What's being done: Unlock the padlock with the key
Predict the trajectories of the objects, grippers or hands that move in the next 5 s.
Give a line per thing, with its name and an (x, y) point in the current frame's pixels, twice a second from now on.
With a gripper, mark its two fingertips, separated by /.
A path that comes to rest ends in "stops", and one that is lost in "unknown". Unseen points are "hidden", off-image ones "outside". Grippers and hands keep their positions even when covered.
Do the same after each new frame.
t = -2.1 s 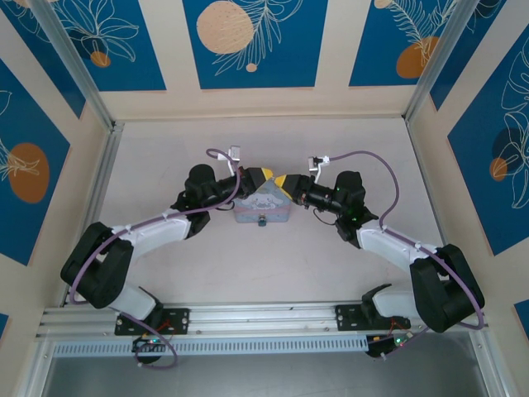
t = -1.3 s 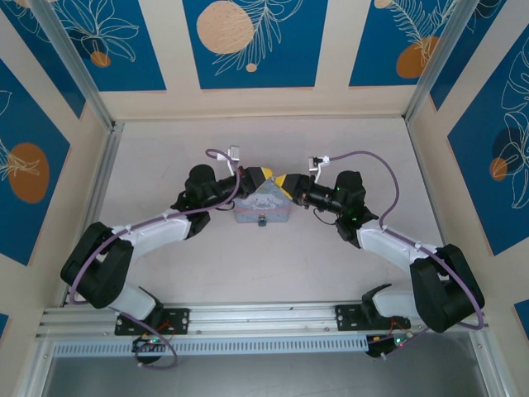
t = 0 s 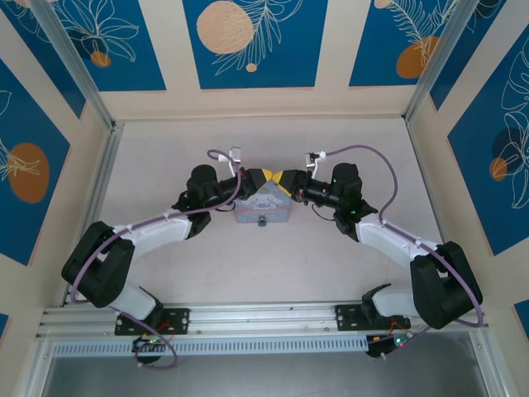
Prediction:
small silver key: (272, 179) (273, 180) (274, 181) (274, 181) (274, 180) (274, 179) (274, 179) (282, 191) (289, 200) (290, 200) (292, 193)
robot's left gripper: (272, 175)/(272, 175) (272, 175)/(272, 175) (272, 175)/(272, 175) (272, 175)/(272, 175) (272, 175)/(272, 175) (272, 175)/(272, 175) (272, 175)/(272, 175) (250, 185)/(262, 179) (248, 234)/(268, 236) (251, 227)/(272, 233) (263, 218)/(282, 224)
robot's right gripper: (274, 177)/(276, 180) (275, 180)/(277, 183) (276, 180)/(278, 182) (277, 179)/(278, 181) (278, 179)/(278, 180) (278, 179)/(278, 180) (278, 179)/(278, 179) (286, 190)/(286, 190) (293, 200)/(293, 200) (292, 203)/(292, 203) (294, 189)/(295, 190)

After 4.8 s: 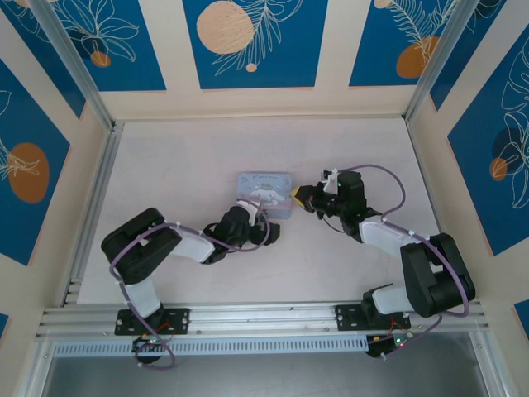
light blue cartoon tin box: (264, 195) (269, 192) (272, 189) (272, 188) (273, 187) (276, 186) (278, 185) (279, 183) (279, 181) stops
small silver key: (290, 195) (294, 190) (296, 188) (298, 189) (299, 188) (302, 187) (303, 183) (300, 180) stops
robot's left gripper: (258, 221)/(278, 227) (268, 216)/(285, 218) (272, 213)/(286, 211) (266, 212)/(285, 213) (273, 211)/(289, 212) (277, 211)/(292, 209) (268, 212)/(287, 214) (273, 206)/(292, 210) (270, 207)/(289, 212) (281, 204)/(299, 206) (282, 200)/(298, 198)
robot's right gripper: (293, 193)/(293, 193) (297, 189)/(297, 189) (300, 187)/(300, 187) (302, 187)/(302, 187) (302, 187)/(302, 187) (304, 186)/(304, 186) (309, 178)/(309, 178) (301, 182)/(301, 182) stops

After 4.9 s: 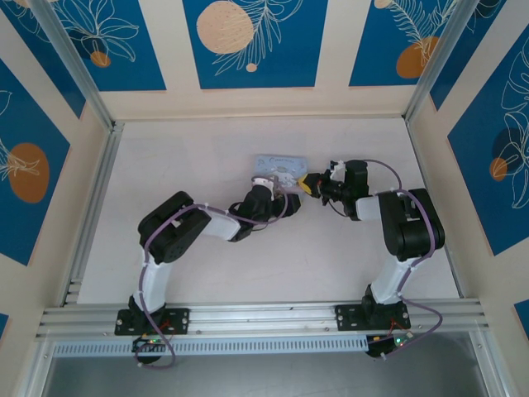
light blue cartoon tin box: (280, 178) (280, 177) (280, 177) (280, 177) (280, 177) (278, 179) (268, 192) (266, 200) stops
small silver key: (297, 182) (297, 182) (297, 182) (297, 182) (297, 182) (297, 185) (297, 202) (290, 225) (287, 235) (287, 230) (284, 225)
robot's left gripper: (282, 201)/(299, 199) (282, 202)/(295, 198) (283, 202)/(295, 197) (281, 201)/(289, 196) (281, 201)/(286, 198) (283, 200)/(283, 200) (267, 213)/(267, 213) (262, 221)/(263, 220) (264, 226)/(265, 225) (266, 215)/(266, 215) (267, 212)/(267, 211)
robot's right gripper: (299, 180)/(299, 181) (299, 180)/(299, 181) (299, 180)/(299, 181) (299, 180)/(299, 181) (299, 180)/(299, 181) (300, 180)/(300, 180) (303, 183)/(303, 183) (293, 229)/(293, 229) (290, 235)/(290, 235) (290, 231)/(290, 231) (287, 222)/(287, 223)

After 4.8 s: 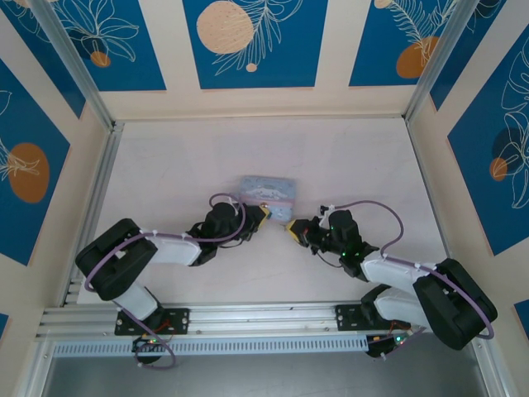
small silver key: (285, 227) (283, 223) (281, 220) (279, 217) stops
robot's right gripper: (288, 226)/(288, 226) (286, 218)/(286, 219) (284, 218)/(284, 219) (282, 215)/(282, 216) (282, 214)/(282, 214) (283, 214)/(283, 214) (282, 216)/(283, 217) (281, 214)/(281, 215) stops

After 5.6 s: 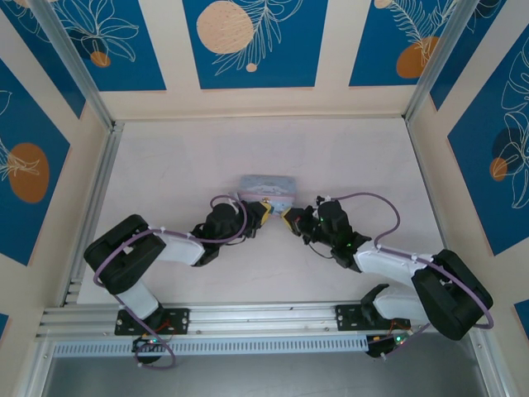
light blue cartoon tin box: (268, 195) (268, 195) (268, 195) (268, 195) (268, 195) (268, 195) (268, 195) (266, 200) (260, 205) stops

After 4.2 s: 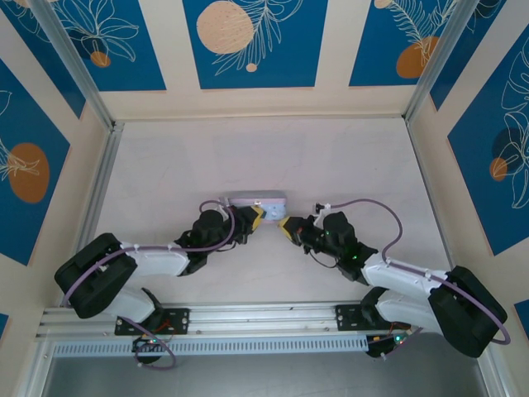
small silver key: (278, 223) (275, 222) (273, 220) (270, 218) (269, 218) (269, 217) (268, 216) (269, 214) stops
robot's right gripper: (281, 222)/(282, 223) (278, 222)/(278, 222) (274, 217)/(274, 217) (273, 217)/(273, 218) (276, 216)/(276, 217) (274, 215)/(274, 215) (271, 215)/(271, 216) (269, 215)/(269, 215) (274, 211)/(275, 211) stops

